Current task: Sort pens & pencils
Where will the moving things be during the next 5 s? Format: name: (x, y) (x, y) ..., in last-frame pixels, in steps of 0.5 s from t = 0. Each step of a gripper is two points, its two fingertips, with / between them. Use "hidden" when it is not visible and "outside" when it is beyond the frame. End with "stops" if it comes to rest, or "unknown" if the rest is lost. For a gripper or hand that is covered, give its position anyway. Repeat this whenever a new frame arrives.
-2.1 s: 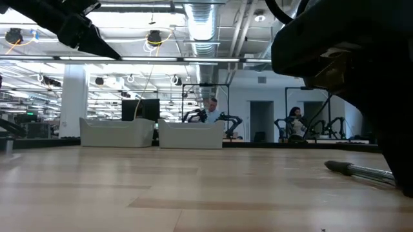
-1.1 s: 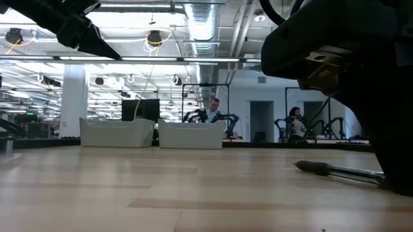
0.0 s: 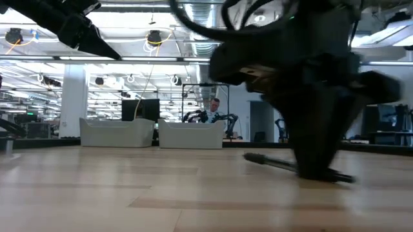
black and clear pen: (299, 168) (253, 158) (225, 135) (208, 102) (200, 85) (199, 96) (199, 107) (198, 118) (199, 118) hidden hidden
robot's left gripper: (120, 58)/(120, 58) (120, 58)/(120, 58) (118, 61)/(118, 61) (117, 63)/(117, 62) (117, 63)/(117, 62) (117, 63)/(117, 62) (117, 63)/(117, 62) (117, 63)/(117, 62) (117, 63)/(117, 62) (117, 63)/(117, 62) (125, 41)/(127, 40)
robot's right gripper: (297, 172)/(308, 172) (258, 159)/(266, 159) (232, 136)/(239, 137) (214, 104)/(219, 104) (206, 88)/(210, 88) (212, 93)/(214, 93) (201, 92)/(203, 92) (207, 121)/(209, 121) (207, 121)/(209, 121) (204, 120)/(207, 120) (203, 51)/(207, 54)

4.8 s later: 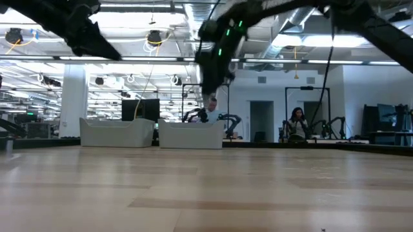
robot's left gripper: (119, 59)/(120, 58) (118, 25)/(121, 24) (112, 26)/(114, 25) (103, 41)/(106, 41) (87, 38)/(90, 37) (89, 45)/(92, 44) (104, 69)/(106, 67) (100, 79)/(104, 78) stops
robot's right gripper: (201, 95)/(206, 96) (226, 21)/(230, 25) (272, 17)/(277, 21) (303, 39)/(307, 44) (324, 43)/(327, 49) (326, 48)/(329, 54) (326, 49)/(329, 55) (326, 57)/(330, 63) (320, 74)/(324, 80) stops

